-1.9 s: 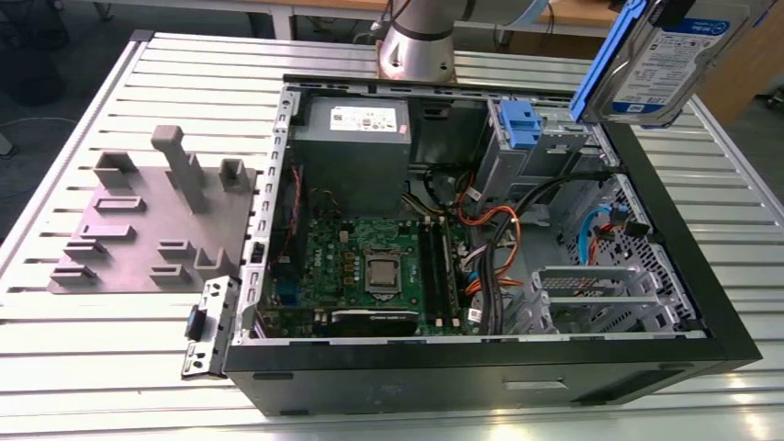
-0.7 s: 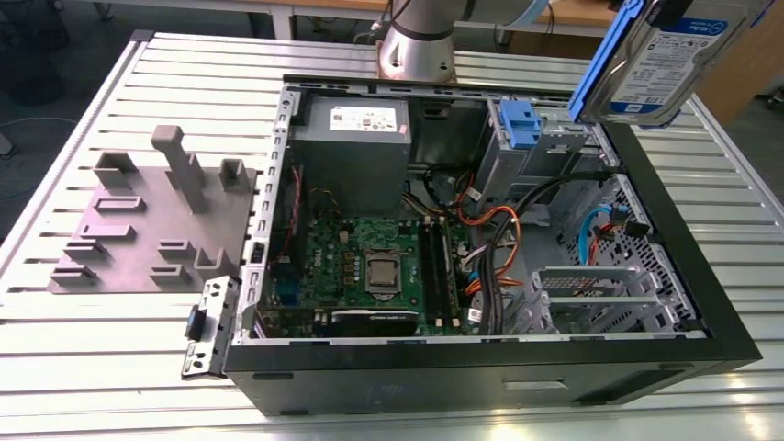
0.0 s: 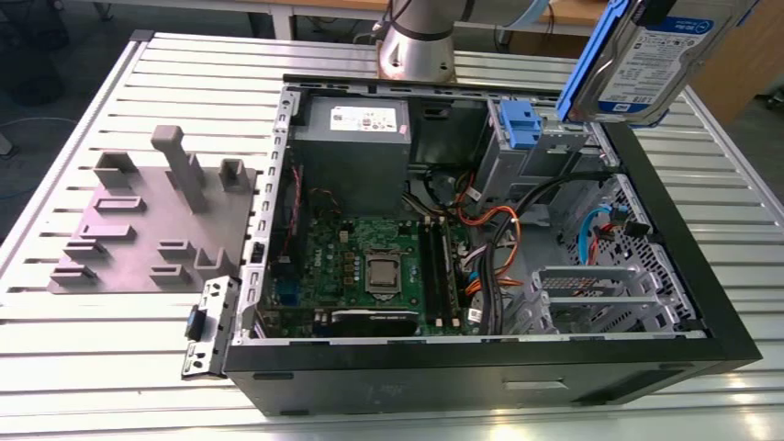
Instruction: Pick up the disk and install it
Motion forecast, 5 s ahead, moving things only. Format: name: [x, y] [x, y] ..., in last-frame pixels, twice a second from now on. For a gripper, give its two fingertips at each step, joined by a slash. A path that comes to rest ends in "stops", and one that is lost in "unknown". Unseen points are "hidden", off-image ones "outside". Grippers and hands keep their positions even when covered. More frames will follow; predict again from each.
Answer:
hard disk in blue caddy: [653, 54] [652, 54] [650, 54] [646, 53] [642, 53] [638, 53] [637, 53] [634, 53] [628, 52] [619, 52] [605, 53]
gripper: [630, 3]/[642, 20] [629, 3]/[641, 20] [628, 3]/[641, 20] [627, 3]/[639, 20] [625, 3]/[637, 20] [614, 2]/[626, 19] [614, 2]/[625, 19] [612, 2]/[623, 19] [603, 1]/[615, 18] [592, 1]/[602, 18] [574, 1]/[584, 19]

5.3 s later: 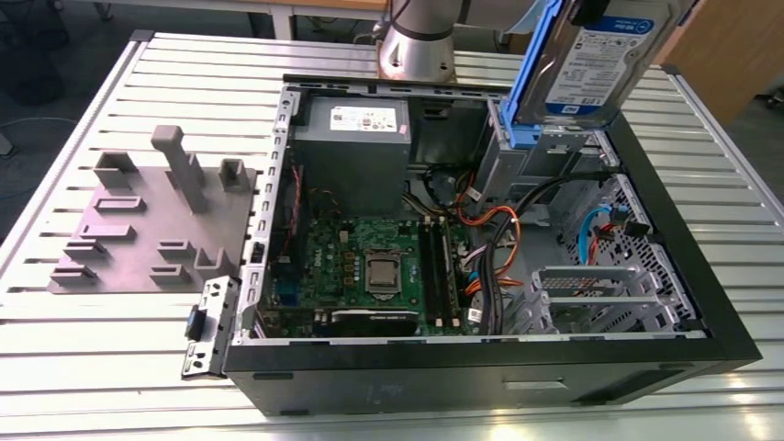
hard disk in blue caddy: [595, 54] [586, 60] [572, 62] [561, 62] [557, 64] [554, 65] [546, 75] [552, 91] [557, 109] [564, 131] [571, 154]
gripper: [568, 4]/[578, 21] [555, 9]/[564, 27] [536, 10]/[545, 28] [532, 9]/[540, 28] [531, 9]/[539, 28] [520, 13]/[527, 32] [515, 24]/[523, 44] [520, 40]/[528, 61] [524, 61]/[533, 85] [531, 84]/[540, 110] [536, 106]/[546, 134]

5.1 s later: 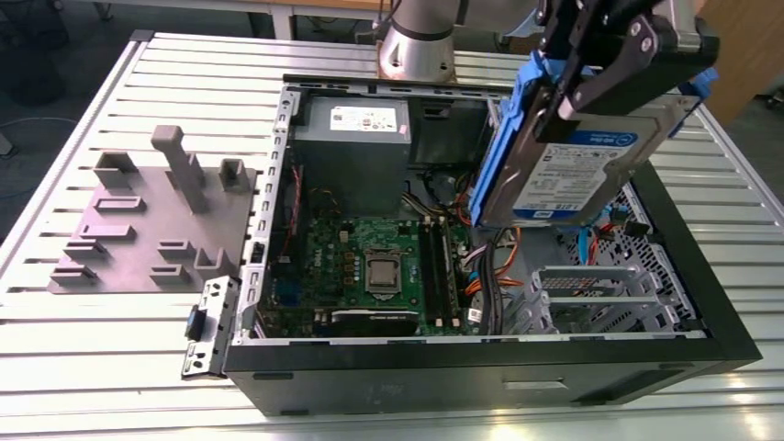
hard disk in blue caddy: [572, 158] [583, 174] [596, 189] [613, 202] [622, 211] [629, 218] [636, 226] [641, 233] [638, 238] [635, 243] [633, 249]
gripper: [538, 108]/[548, 136] [552, 122]/[563, 151] [562, 145]/[573, 176] [586, 154]/[599, 186] [609, 163]/[623, 194] [625, 173]/[640, 204] [627, 185]/[642, 216] [628, 190]/[643, 221] [627, 195]/[641, 226] [625, 202]/[639, 232] [625, 207]/[638, 238]

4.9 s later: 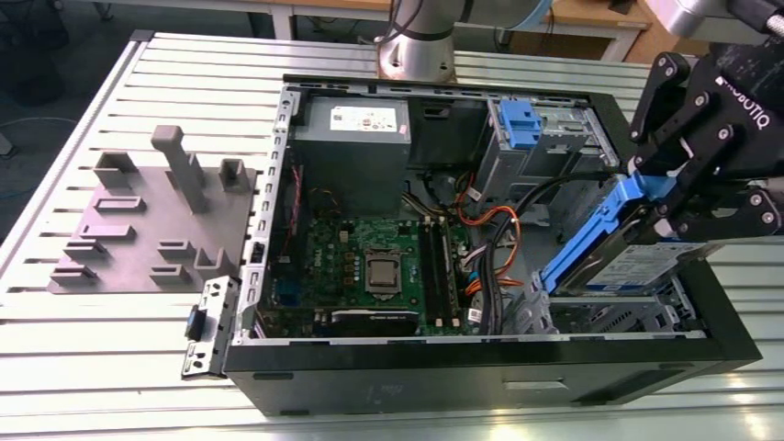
hard disk in blue caddy: [633, 247] [633, 249] [611, 268] [573, 301] stops
gripper: [625, 207]/[638, 238] [625, 208]/[638, 238] [625, 207]/[639, 239] [618, 210]/[634, 249] [613, 222]/[625, 252] [612, 242]/[613, 245] [607, 249]/[607, 250] [602, 254]/[602, 254] [595, 255]/[595, 255] [590, 260]/[590, 261] [585, 265]/[585, 266]

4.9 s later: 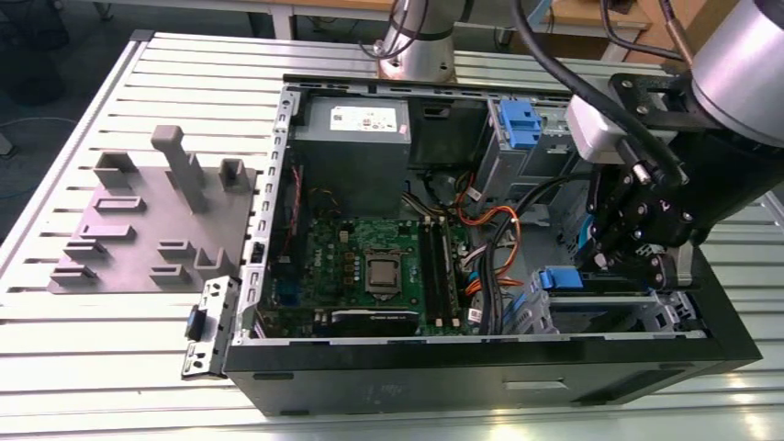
gripper: [586, 264]/[586, 265] [583, 267]/[583, 268] [583, 268]/[583, 268] [583, 268]/[583, 268] [585, 268]/[585, 268] [605, 269]/[606, 269] [624, 268]/[624, 269] [628, 264]/[628, 265] [630, 259]/[630, 259] [634, 256]/[634, 256] [639, 253]/[639, 253]

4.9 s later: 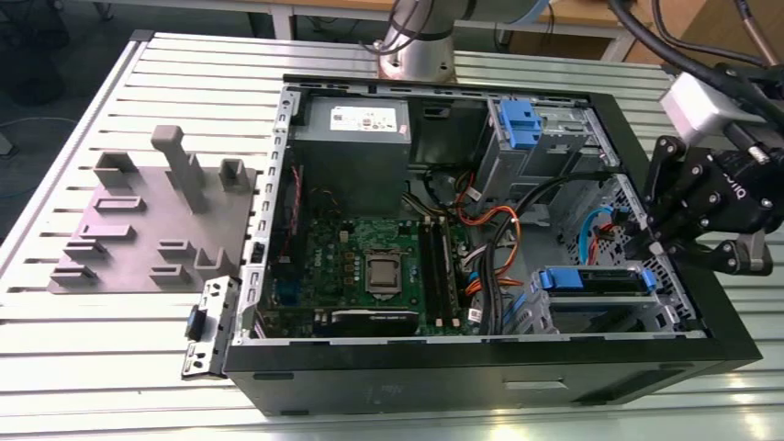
gripper: [638, 253]/[638, 254] [644, 249]/[645, 250] [640, 233]/[640, 234] [635, 220]/[635, 221] [639, 219]/[639, 220] [639, 221]/[640, 222] [639, 223]/[642, 230] [638, 221]/[641, 227] [637, 223]/[640, 230] [640, 230]/[643, 236] [639, 231]/[642, 237]

